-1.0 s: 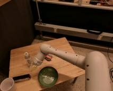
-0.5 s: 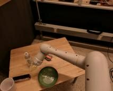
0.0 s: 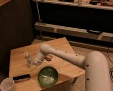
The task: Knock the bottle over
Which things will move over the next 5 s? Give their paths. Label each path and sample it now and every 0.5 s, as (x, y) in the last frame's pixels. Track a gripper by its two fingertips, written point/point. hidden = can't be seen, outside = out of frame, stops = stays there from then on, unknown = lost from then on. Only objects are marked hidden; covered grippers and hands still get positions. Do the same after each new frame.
small clear bottle with white cap: (29, 60) (29, 60) (29, 60) (29, 60) (29, 60) (29, 60) (29, 60) (29, 60) (29, 60) (33, 60) (37, 61)
robot's right gripper: (31, 70)/(31, 73) (31, 70)/(31, 73) (33, 69)/(33, 73) (33, 67)/(33, 70) (32, 66)/(32, 67) (29, 66)/(29, 66) (25, 62)/(26, 63) (21, 58)/(21, 59) (18, 58)/(18, 59) (21, 56)/(21, 57) (31, 53)/(31, 53)

